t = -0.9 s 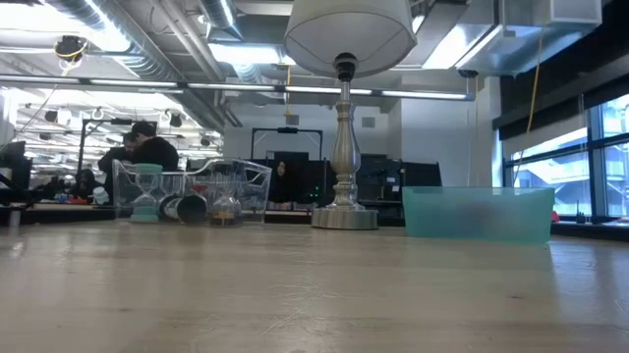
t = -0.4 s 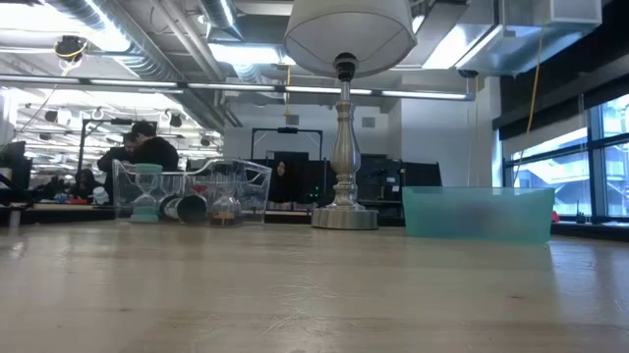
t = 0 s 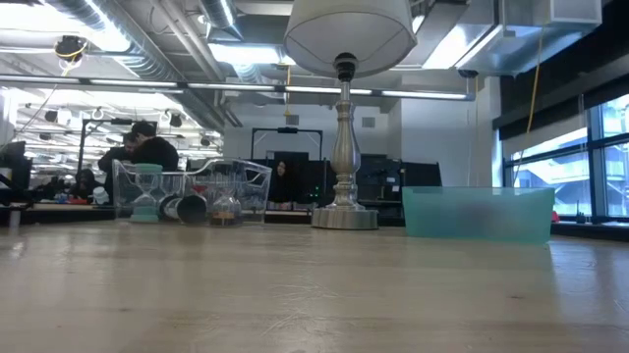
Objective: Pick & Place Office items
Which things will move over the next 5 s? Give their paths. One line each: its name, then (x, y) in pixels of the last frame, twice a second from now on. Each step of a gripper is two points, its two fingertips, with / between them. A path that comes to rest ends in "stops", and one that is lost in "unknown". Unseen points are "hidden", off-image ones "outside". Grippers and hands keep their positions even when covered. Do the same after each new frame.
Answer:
robot's left gripper: outside outside outside outside outside outside outside outside (160, 57)/(158, 34) (153, 88)/(162, 75) (153, 88)/(162, 74)
robot's right gripper: outside outside outside outside outside/(533, 27) (526, 46)/(498, 74) (536, 56)/(510, 84) (538, 65)/(512, 92) (509, 96)/(497, 114) (494, 107)/(493, 122) (495, 102)/(493, 118)

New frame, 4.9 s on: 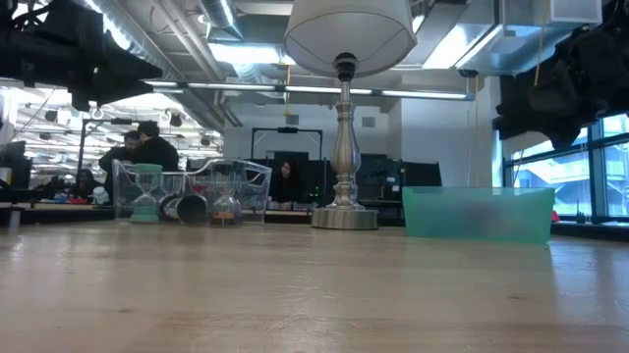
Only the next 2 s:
robot's left gripper: (153, 88)/(162, 75) (151, 91)/(162, 79) (138, 99)/(157, 91) (129, 101)/(150, 95) (129, 101)/(150, 95)
robot's right gripper: (494, 107)/(493, 121) (498, 85)/(495, 105) (487, 97)/(493, 114) (485, 104)/(494, 118) (485, 104)/(494, 118)

